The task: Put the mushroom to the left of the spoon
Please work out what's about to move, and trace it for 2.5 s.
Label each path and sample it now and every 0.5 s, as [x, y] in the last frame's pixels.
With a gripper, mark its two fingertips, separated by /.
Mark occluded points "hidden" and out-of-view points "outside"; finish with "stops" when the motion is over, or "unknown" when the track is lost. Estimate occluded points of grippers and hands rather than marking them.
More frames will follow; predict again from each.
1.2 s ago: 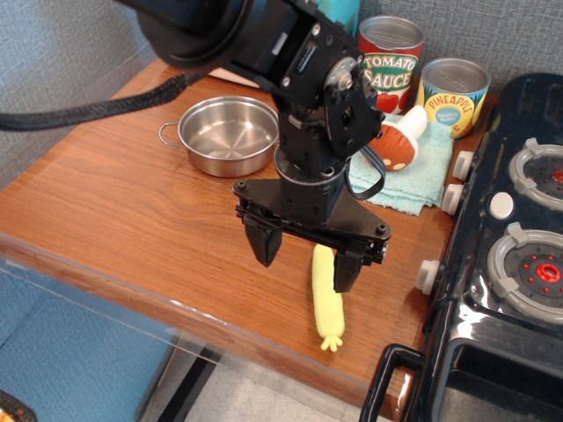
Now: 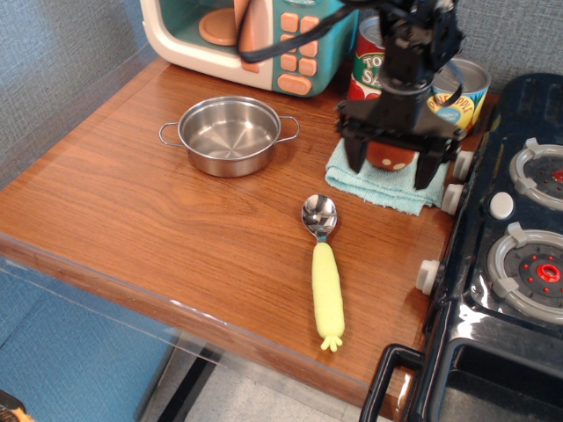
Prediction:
brown and white toy mushroom: [398, 139] [406, 130] [374, 121] [321, 141] [249, 238] [234, 261]
black robot gripper: [356, 171]/[420, 188] [358, 150]/[410, 165] [324, 141]/[370, 153] [269, 164]/[311, 173] [191, 263]/[240, 276] [152, 266]/[224, 283]

